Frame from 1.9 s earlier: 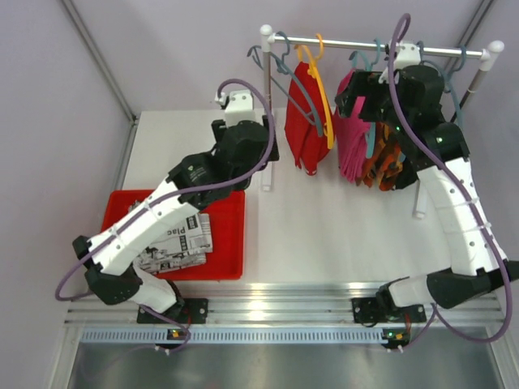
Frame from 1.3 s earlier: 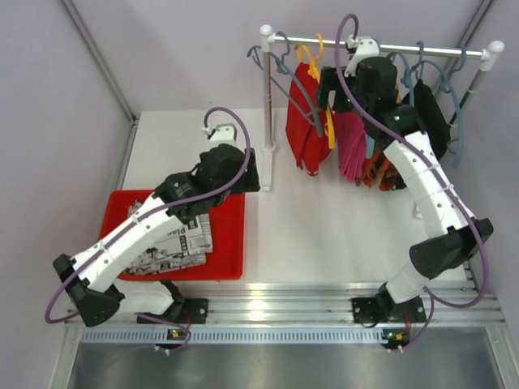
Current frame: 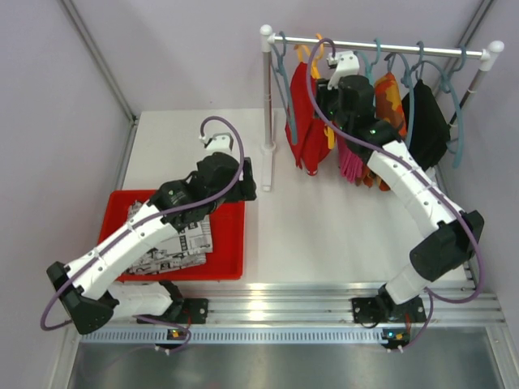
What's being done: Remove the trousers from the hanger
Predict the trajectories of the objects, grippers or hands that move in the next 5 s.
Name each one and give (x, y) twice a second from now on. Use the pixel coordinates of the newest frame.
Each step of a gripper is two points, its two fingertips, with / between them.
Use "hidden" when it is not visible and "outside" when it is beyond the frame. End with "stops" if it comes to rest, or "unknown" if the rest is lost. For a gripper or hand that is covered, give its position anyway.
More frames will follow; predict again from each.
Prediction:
red trousers: (307, 120) (309, 118) (312, 118) (318, 113) (318, 129) (320, 147) (329, 163) (337, 166) (339, 165) (337, 164) (333, 164)
orange hanger: (317, 89) (319, 88) (323, 85) (329, 72) (334, 88) (337, 107) (342, 121) (350, 125) stops
robot's left gripper: (226, 187)/(254, 186) (223, 189)/(250, 187) (222, 190)/(249, 188) (220, 191)/(247, 188) (223, 190)/(249, 196) (251, 165)/(275, 171) (302, 177)/(326, 191) (320, 177)/(347, 196) (329, 167)/(353, 181) (336, 173)/(346, 179) (332, 171)/(342, 178)
robot's right gripper: (314, 100)/(327, 98) (319, 108)/(324, 108) (324, 105)/(326, 105) (331, 94)/(333, 93) (334, 110)/(336, 110) (343, 137)/(346, 136) (344, 148)/(347, 148) (348, 149)/(350, 149) stops

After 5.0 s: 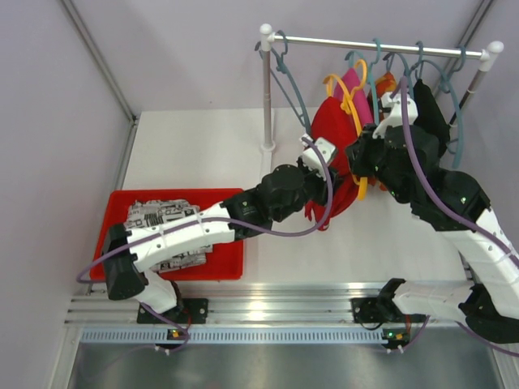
red trousers: (332, 164) (329, 164) (315, 164) (308, 165) (310, 168) (319, 171) (326, 170) (323, 151) (323, 161) (321, 169) (321, 169)
orange hanger: (351, 124) (348, 125) (338, 125) (333, 125) (335, 128) (341, 139) (346, 150) (350, 165) (361, 162) (362, 157) (356, 156)
robot's left gripper: (331, 171)/(342, 178) (333, 172)/(333, 172) (318, 169)/(318, 170) (313, 172)/(315, 174) (312, 172)/(316, 175) (316, 169)/(317, 169) (318, 154)/(319, 155) (316, 127)/(317, 127) (310, 148)/(310, 148) (299, 173)/(300, 174) (307, 162)/(308, 162)
robot's right gripper: (348, 148)/(351, 147) (347, 148)/(350, 148) (350, 147)/(352, 147) (344, 148)/(347, 148) (343, 150)/(345, 149) (351, 157)/(353, 156) (354, 173)/(356, 174) (352, 189)/(354, 189) (362, 183)/(364, 183) (361, 176)/(363, 176) (351, 173)/(352, 174)

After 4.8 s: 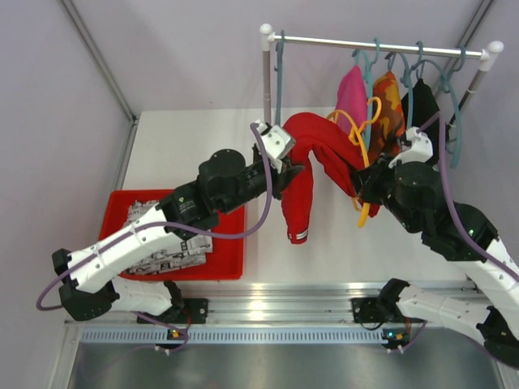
red trousers: (321, 166) (321, 175) (313, 175) (305, 165) (311, 165) (300, 174) (291, 156) (283, 160) (225, 151) (176, 174) (140, 194)
orange hanger: (358, 154) (352, 159) (341, 158) (332, 150) (341, 150) (335, 163) (340, 170) (344, 176) (345, 170) (359, 180) (361, 189)
robot's left gripper: (301, 164)/(302, 165) (312, 174)/(313, 174) (310, 178)/(310, 179) (322, 163)/(323, 164) (318, 168)/(319, 169) (292, 165)/(292, 166) (292, 125)/(293, 125) (274, 132)/(274, 133) (208, 108)/(209, 108) (159, 134)/(160, 135) (107, 162)/(108, 162)
robot's right gripper: (353, 174)/(355, 174) (346, 180)/(347, 180) (340, 178)/(342, 178) (325, 171)/(327, 171) (336, 173)/(337, 173) (328, 180)/(329, 180) (334, 189)/(335, 190) (341, 194)/(342, 195) (342, 191)/(344, 191) (356, 199)/(357, 199) (353, 205)/(355, 205)

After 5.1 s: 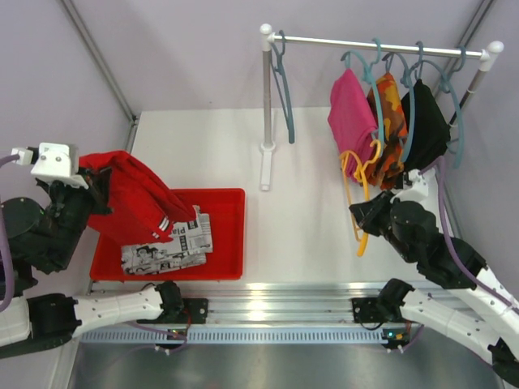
red trousers: (133, 199) (130, 214) (128, 229) (123, 240) (117, 248) (145, 247) (174, 236) (178, 233) stops
orange hanger: (360, 191) (358, 198) (361, 203) (363, 208) (365, 212) (367, 214) (367, 213) (362, 214) (352, 211) (346, 210) (340, 205)
robot's left gripper: (107, 166)/(108, 166) (103, 185)/(104, 185) (109, 210)/(110, 210) (81, 216)/(82, 216) (79, 226)/(80, 226) (146, 221)/(147, 222) (188, 206)/(188, 206) (199, 201)/(200, 201) (196, 207)/(209, 212) (186, 208)/(216, 203) (182, 238)/(196, 227)
robot's right gripper: (352, 206)/(354, 207) (351, 212)/(352, 213) (354, 218)/(356, 219) (356, 220)/(357, 221) (358, 224)/(360, 224) (359, 226)/(361, 227) (359, 226)/(361, 227) (354, 227)/(356, 227) (341, 225)/(343, 225) (338, 223)/(340, 223) (332, 223)/(333, 223)

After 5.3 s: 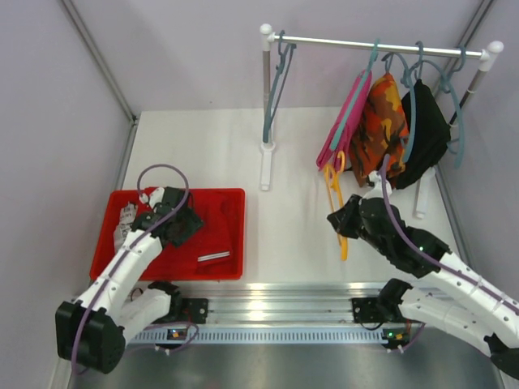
orange hanger: (337, 202) (327, 202) (321, 175) (317, 136) (317, 101) (308, 89) (301, 86) (297, 86) (301, 87) (295, 87) (301, 87)
teal hanger: (358, 96) (357, 93) (364, 96) (370, 96) stops
robot's left gripper: (186, 238)/(200, 226) (178, 212)/(198, 197) (177, 213)/(197, 198) (174, 212)/(200, 200) (178, 208)/(206, 198) (178, 203)/(206, 194) (177, 202)/(205, 194) (177, 202)/(205, 194) (182, 202)/(210, 195) (188, 198)/(216, 192) (179, 199)/(207, 191)
robot's right gripper: (330, 216)/(332, 216) (321, 216)/(323, 216) (302, 217)/(304, 217) (305, 154)/(307, 155) (310, 108)/(312, 109) (302, 100)/(304, 100) (292, 102)/(294, 102) (286, 100)/(293, 101) (286, 106)/(311, 108) (333, 92)/(368, 95) (355, 100)/(391, 103)

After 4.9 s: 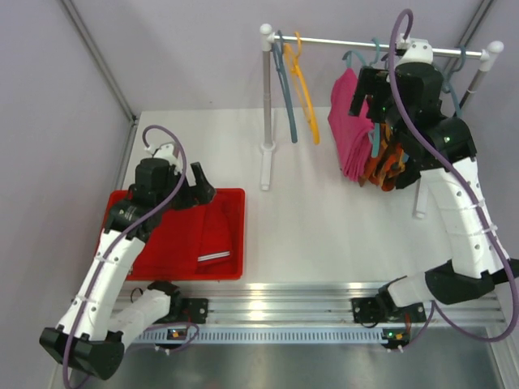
pink trousers: (352, 125) (352, 125) (352, 125) (349, 122) (349, 120) (349, 124) (353, 125) (358, 125) (363, 133) (368, 160) (367, 182)
teal hanger: (368, 96) (368, 96) (368, 96) (366, 95) (365, 95) (367, 95) (372, 93) (379, 89) (388, 99) (397, 129) (395, 152)
robot's left gripper: (186, 197)/(214, 191) (181, 210)/(207, 198) (182, 211)/(207, 199) (183, 210)/(207, 198) (183, 210)/(207, 197) (184, 210)/(208, 197) (185, 209)/(209, 198) (190, 196)/(215, 189) (211, 177)/(233, 179) (280, 203)/(303, 219) (329, 208)/(357, 228)
robot's right gripper: (355, 97)/(392, 101) (356, 101)/(390, 103) (358, 101)/(377, 101) (359, 105)/(374, 105) (359, 110)/(373, 110) (367, 111)/(372, 111) (371, 110)/(373, 110) (379, 100)/(381, 100) (389, 113)/(391, 113) (396, 148)/(398, 149) (396, 178)/(398, 178)

